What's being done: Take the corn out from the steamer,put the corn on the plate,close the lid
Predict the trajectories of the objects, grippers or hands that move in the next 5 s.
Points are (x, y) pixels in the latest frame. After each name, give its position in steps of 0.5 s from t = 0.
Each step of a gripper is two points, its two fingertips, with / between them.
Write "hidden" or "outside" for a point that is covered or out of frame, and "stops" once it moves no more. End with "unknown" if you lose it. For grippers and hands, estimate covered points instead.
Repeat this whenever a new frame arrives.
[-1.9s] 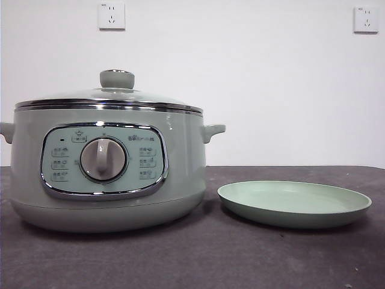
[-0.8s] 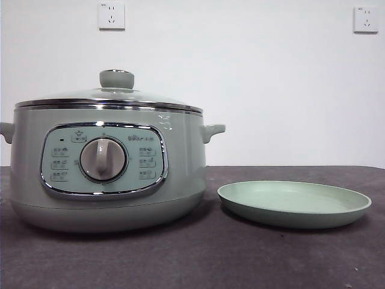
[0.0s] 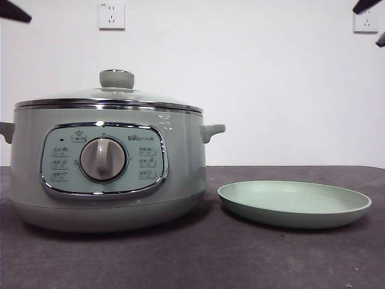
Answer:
glass steamer lid: (109, 96) (109, 96) (109, 96) (109, 96) (69, 32) hidden hidden hidden hidden hidden hidden
left gripper: (30, 20)/(42, 0) (68, 39)/(100, 17) (94, 78)/(134, 72) (102, 86)/(135, 85) outside outside outside outside outside outside outside
right gripper: (355, 12)/(377, 45) (350, 4)/(382, 51) (350, 6)/(384, 54) (342, 2)/(377, 52) (239, 11)/(277, 56) (145, 53)/(188, 81) (112, 112)/(153, 121) (106, 148)/(143, 154) (109, 160)/(134, 163) (119, 138)/(137, 137) (192, 70)/(213, 60)

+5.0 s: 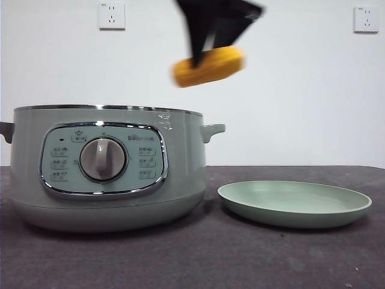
glass steamer lid: hidden (51, 0) (51, 0) (51, 0) (51, 0) (61, 3) (81, 36) (100, 81) (105, 90) (109, 94) (107, 96)
yellow corn cob: (208, 67) (270, 103) (280, 165) (289, 187) (299, 193) (303, 195) stops
left gripper: outside outside outside outside outside outside (69, 22)/(105, 24) (91, 62)/(124, 64) (98, 74)/(131, 74) (102, 84)/(134, 83) (99, 86)/(131, 85)
right gripper: (196, 67)/(217, 57) (256, 107)/(277, 96) (266, 168)/(285, 159) (276, 190)/(294, 180) (284, 193)/(307, 185) (279, 169)/(315, 166) (279, 109)/(321, 112) (288, 65)/(331, 72) (289, 58)/(333, 66) stops

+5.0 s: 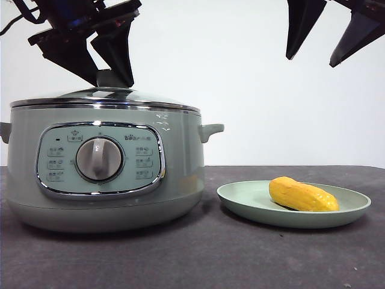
right gripper: (289, 58)/(333, 66) (302, 41)/(333, 47) (338, 32)/(350, 36) (378, 36)/(381, 40) (382, 44)/(384, 48) (383, 45)/(384, 50) (383, 46)/(384, 51) outside outside outside outside

